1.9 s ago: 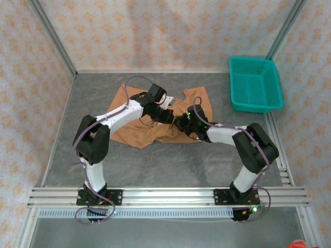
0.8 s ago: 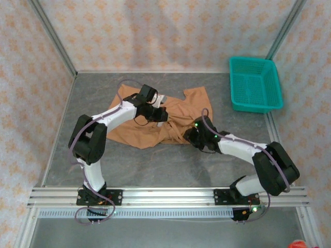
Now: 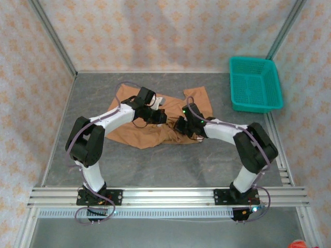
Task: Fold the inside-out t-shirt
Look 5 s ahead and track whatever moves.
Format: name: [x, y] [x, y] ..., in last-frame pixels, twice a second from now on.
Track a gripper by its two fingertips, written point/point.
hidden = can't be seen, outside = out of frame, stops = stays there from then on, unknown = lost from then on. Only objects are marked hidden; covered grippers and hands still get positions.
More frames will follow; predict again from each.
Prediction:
robot's left gripper: [166, 121]/[167, 121] [163, 118]/[163, 118] [164, 118]/[164, 118] [162, 119]/[163, 119] [162, 117]/[164, 117] [168, 125]/[176, 128] [171, 126]/[177, 129] [177, 120]/[177, 120] [173, 121]/[174, 121] [172, 122]/[172, 122] [171, 124]/[171, 124]
robot's right gripper: [175, 128]/[175, 128] [193, 128]/[193, 128] [172, 128]/[180, 131] [187, 119]/[187, 119] [193, 137]/[193, 137] [188, 125]/[188, 125] [187, 125]/[187, 125] [191, 127]/[191, 127] [190, 122]/[193, 124] [181, 123]/[184, 125] [178, 126]/[178, 126]

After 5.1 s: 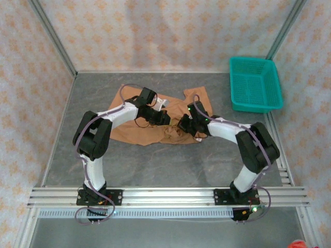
robot's left gripper: [171, 123]/[171, 123] [168, 121]/[168, 121] [167, 121]/[167, 121] [166, 123]/[166, 123] [166, 123]/[166, 123] [167, 121]/[172, 121] [174, 126]/[177, 126] [174, 126]/[180, 126] [176, 118]/[176, 118] [169, 131]/[169, 131] [174, 121]/[181, 122]
robot's right gripper: [179, 126]/[179, 126] [191, 109]/[191, 109] [177, 127]/[181, 129] [169, 128]/[174, 131] [181, 117]/[181, 117] [188, 122]/[188, 122] [184, 118]/[184, 118] [185, 118]/[185, 118] [189, 125]/[189, 125] [190, 122]/[190, 122] [188, 115]/[188, 115]

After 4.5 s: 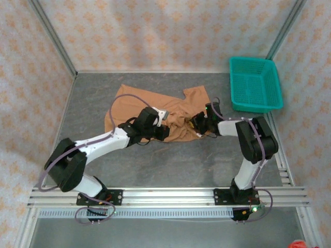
robot's left gripper: [169, 131]/[169, 131] [175, 121]/[181, 122] [174, 117]/[181, 117] [177, 122]/[178, 122] [178, 103]/[179, 103] [173, 119]/[180, 118] [179, 117]/[186, 117] [179, 116]/[180, 116] [180, 108]/[180, 108] [178, 112]/[178, 112] [178, 116]/[178, 116]
robot's right gripper: [190, 122]/[190, 122] [188, 115]/[188, 115] [189, 117]/[189, 117] [188, 116]/[188, 116] [196, 119]/[196, 119] [194, 114]/[194, 114] [193, 109]/[193, 109] [191, 110]/[191, 110] [196, 113]/[196, 113] [194, 109]/[198, 113] [183, 117]/[184, 118]

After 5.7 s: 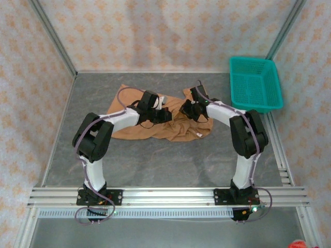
orange-brown t-shirt: [159, 114] [159, 114] [159, 114] [159, 114] [159, 114] [159, 114] [159, 114] [159, 114] [159, 114] [170, 110] [176, 108]
robot's left gripper: [172, 118]/[172, 118] [170, 117]/[170, 117] [169, 118]/[170, 118] [168, 117]/[168, 117] [167, 117]/[170, 116] [145, 117]/[151, 115] [112, 122]/[119, 117] [106, 127]/[113, 122] [109, 126]/[110, 126] [98, 108]/[98, 108] [132, 122]/[139, 118]
robot's right gripper: [181, 112]/[184, 113] [180, 112]/[184, 116] [178, 115]/[183, 119] [181, 115]/[181, 115] [182, 107]/[182, 107] [183, 87]/[183, 88] [179, 101]/[183, 104] [177, 106]/[182, 108] [179, 101]/[179, 101] [201, 81]/[201, 81] [203, 102]/[203, 102]

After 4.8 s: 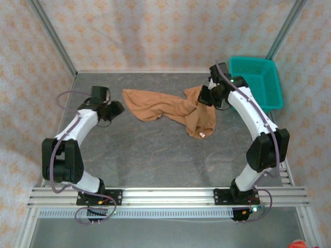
orange-brown t-shirt: [176, 108] [176, 108] [176, 108] [168, 95] [163, 86] [162, 86] [166, 70] [168, 62] [159, 102] [157, 121] [154, 120]
robot's left gripper: [116, 113]/[121, 109] [136, 125]/[143, 121] [143, 116]/[143, 116] [99, 67]/[99, 67] [96, 63]/[96, 63] [86, 63]/[86, 63] [104, 51]/[104, 51] [103, 15]/[103, 15] [112, 117]/[112, 117] [101, 122]/[101, 122] [96, 118]/[103, 115]
robot's right gripper: [201, 102]/[201, 102] [204, 101]/[204, 101] [203, 102]/[203, 102] [229, 78]/[229, 78] [230, 59]/[230, 59] [230, 59]/[230, 59] [227, 45]/[227, 45] [231, 23]/[231, 23] [195, 127]/[195, 127] [193, 127]/[201, 133] [182, 109]/[190, 114]

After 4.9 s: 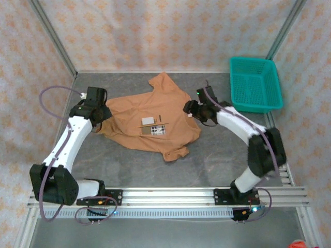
orange-brown t-shirt: [154, 119] [157, 120] [165, 120] [165, 117] [163, 114] stops
robot's left gripper: [97, 115]/[103, 113] [98, 113]/[108, 109] [120, 105]/[128, 103] [122, 103]/[126, 101] [128, 86]/[129, 85] [110, 89]/[114, 87] [110, 128]/[114, 126] [113, 127]/[113, 127] [103, 131]/[103, 130] [99, 138]/[104, 133] [101, 129]/[109, 124]
robot's right gripper: [186, 109]/[195, 114] [186, 108]/[193, 113] [197, 102]/[203, 107] [189, 105]/[195, 110] [184, 84]/[189, 89] [182, 89]/[188, 93] [177, 102]/[184, 106] [175, 100]/[182, 104] [187, 100]/[193, 105] [181, 103]/[188, 108] [198, 131]/[208, 136]

